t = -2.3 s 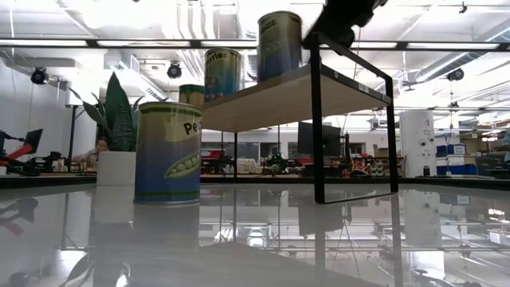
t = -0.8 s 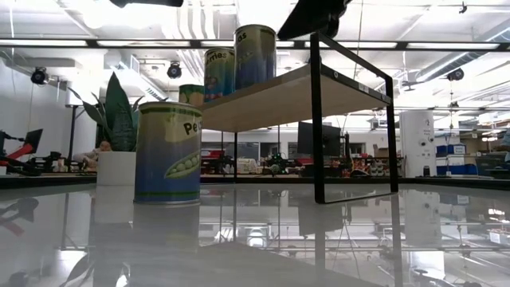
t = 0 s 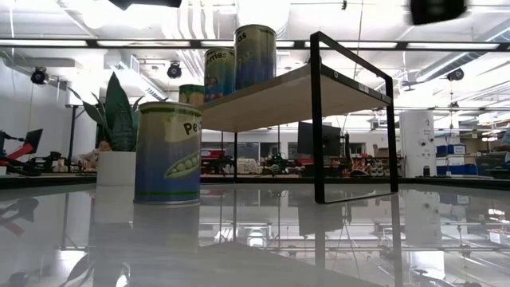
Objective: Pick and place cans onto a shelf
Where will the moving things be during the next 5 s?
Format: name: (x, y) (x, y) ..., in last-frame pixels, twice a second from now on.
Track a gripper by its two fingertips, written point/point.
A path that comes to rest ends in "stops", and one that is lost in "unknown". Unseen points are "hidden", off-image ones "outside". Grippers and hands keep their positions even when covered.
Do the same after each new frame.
robot's left gripper: (178, 2)/(178, 2) (179, 1)/(179, 1) outside outside outside outside outside outside outside outside outside
robot's right gripper: outside outside outside outside outside outside outside (495, 24)/(495, 24) outside outside outside

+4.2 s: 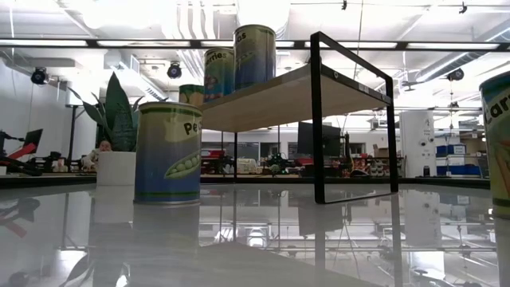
green carrots can: (500, 143) (500, 143) (500, 143) (500, 143) (494, 143) (494, 89) hidden hidden hidden (273, 64) (266, 70)
robot's right gripper: outside outside outside outside outside outside outside outside (300, 11)/(294, 23) (278, 55)/(272, 62) (271, 63)/(263, 69)

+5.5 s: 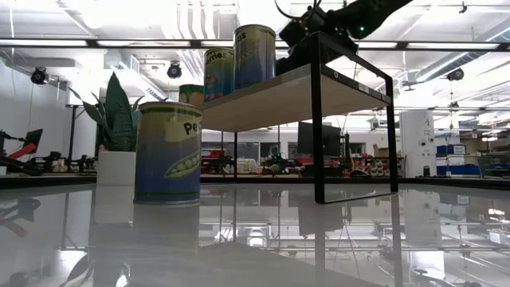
robot's left gripper: outside outside outside outside outside outside outside outside (148, 33)/(148, 33) (179, 94)/(171, 94) (176, 109)/(174, 109)
robot's right gripper: (270, 72)/(262, 78) (271, 72)/(262, 80) (276, 58)/(266, 69) (288, 10)/(278, 29) (295, 64)/(293, 69) (282, 79)/(282, 79) (278, 76)/(278, 76) (285, 37)/(284, 38) outside outside outside

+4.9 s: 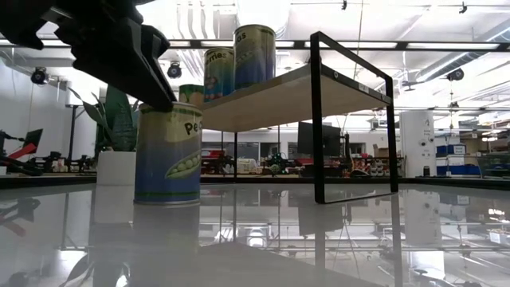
blue peas can: (168, 153) (167, 136) (211, 50) (226, 8) hidden hidden hidden hidden hidden (306, 35) (297, 57)
robot's left gripper: (176, 108)/(172, 109) (166, 90)/(166, 90) outside outside outside outside outside outside outside outside outside
robot's right gripper: outside outside outside outside outside outside outside outside outside (305, 22)/(302, 37) (293, 53)/(293, 65)

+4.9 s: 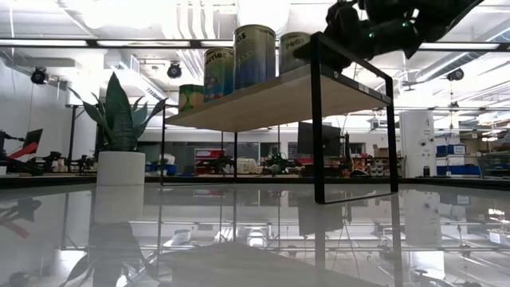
blue peas can: (297, 56) (296, 60) (295, 65) (293, 69) stops
robot's right gripper: (296, 49)/(295, 61) (290, 65)/(290, 75) (292, 73)/(292, 85) (295, 69)/(294, 83) (314, 43)/(312, 62) outside (445, 10)/(452, 53) outside outside outside outside

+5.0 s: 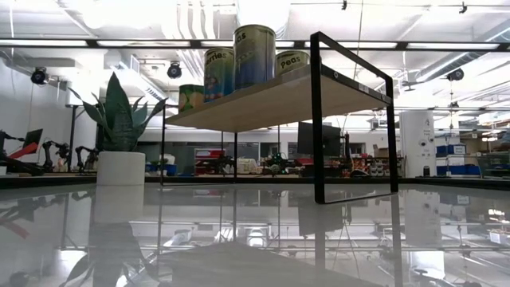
red and yellow can: hidden hidden hidden hidden hidden hidden (508, 108) (506, 89) (464, 47) (368, 9) (310, 24)

